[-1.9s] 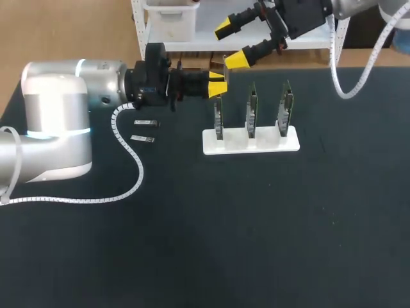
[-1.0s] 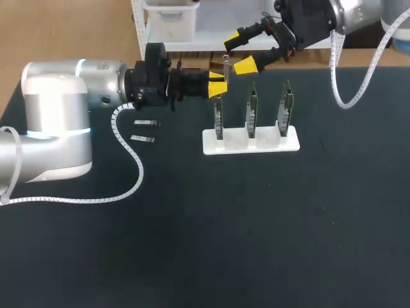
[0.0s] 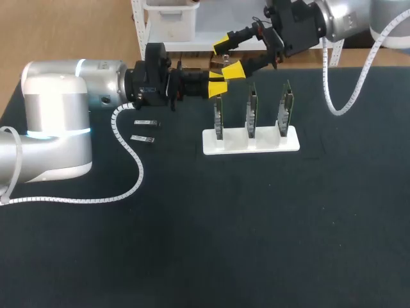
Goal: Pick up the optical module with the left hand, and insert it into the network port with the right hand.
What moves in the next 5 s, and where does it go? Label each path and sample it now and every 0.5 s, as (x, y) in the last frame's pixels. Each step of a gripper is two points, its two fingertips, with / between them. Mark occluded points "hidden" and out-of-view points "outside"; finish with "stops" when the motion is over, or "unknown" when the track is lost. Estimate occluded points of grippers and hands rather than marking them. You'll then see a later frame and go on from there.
silver optical module: (226, 70) (226, 70) (226, 70) (226, 70) (226, 70) (226, 71) (226, 71) (226, 71) (226, 71) (226, 71) (221, 80)
robot's left gripper: (226, 81)/(226, 85) (226, 81)/(226, 85) (226, 81)/(226, 85) (226, 81)/(226, 85) (226, 82)/(226, 85) (226, 73)/(226, 93) (223, 75)/(224, 101) (198, 70)/(199, 97) (185, 66)/(187, 93) (182, 63)/(185, 89) (182, 63)/(184, 89)
robot's right gripper: (223, 73)/(215, 50) (226, 73)/(218, 51) (226, 73)/(218, 51) (224, 68)/(220, 57) (223, 63)/(222, 60) (223, 64)/(221, 60) (223, 64)/(221, 60) (223, 64)/(221, 60) (223, 64)/(221, 60) (222, 63)/(221, 60) (219, 81)/(218, 77)

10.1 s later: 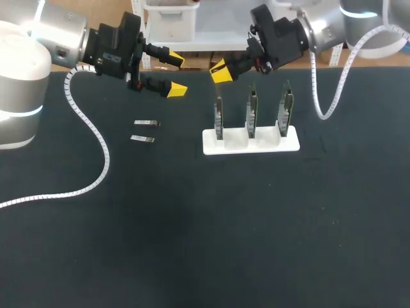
silver optical module: (218, 84) (218, 85) (218, 87) (218, 87) (218, 87) (218, 91) (218, 98) (218, 101) stops
robot's right gripper: (213, 77)/(212, 74) (215, 79)/(214, 76) (215, 81)/(214, 78) (214, 79)/(213, 76) (214, 81)/(214, 78) (214, 83)/(212, 77) (215, 85)/(210, 66) (214, 77)/(212, 71) (213, 75)/(213, 75) (215, 84)/(215, 84) (214, 88)/(214, 88)

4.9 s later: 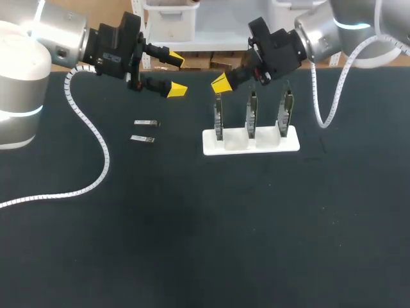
robot's right gripper: (214, 88)/(214, 88) (214, 87)/(214, 87) (215, 73)/(215, 73) (233, 79)/(226, 67) (255, 75)/(246, 55) (278, 76)/(267, 57) (281, 76)/(270, 54) (277, 77)/(265, 55) (280, 74)/(268, 52) (287, 71)/(276, 49) (289, 70)/(277, 49)

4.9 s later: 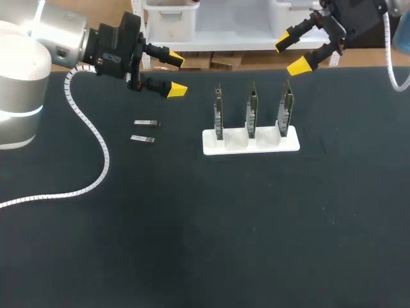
robot's left gripper: (182, 64)/(184, 89) (182, 64)/(184, 91) (158, 93)/(157, 116) (145, 105)/(144, 130) (141, 109)/(141, 134) (116, 119)/(114, 143) (127, 113)/(123, 137) (133, 114)/(128, 134) (132, 116)/(126, 137) (135, 120)/(127, 140) (135, 128)/(128, 149)

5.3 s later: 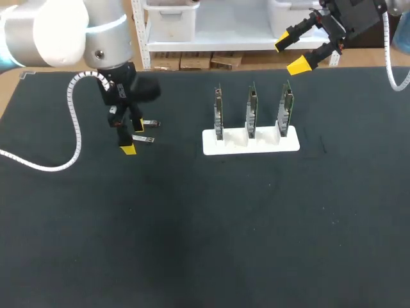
silver optical module: (143, 139) (143, 139) (143, 139) (143, 139) (143, 139) (143, 139) (143, 140) (150, 131) (156, 118) (158, 108) (161, 98)
robot's left gripper: (139, 131)/(132, 152) (141, 132)/(132, 152) (141, 130)/(133, 149) (141, 133)/(134, 151) (136, 130)/(128, 148) (138, 128)/(131, 145) (138, 137)/(134, 145) (143, 136)/(142, 138) (149, 115)/(148, 118) (158, 102)/(157, 104) (157, 98)/(156, 101)

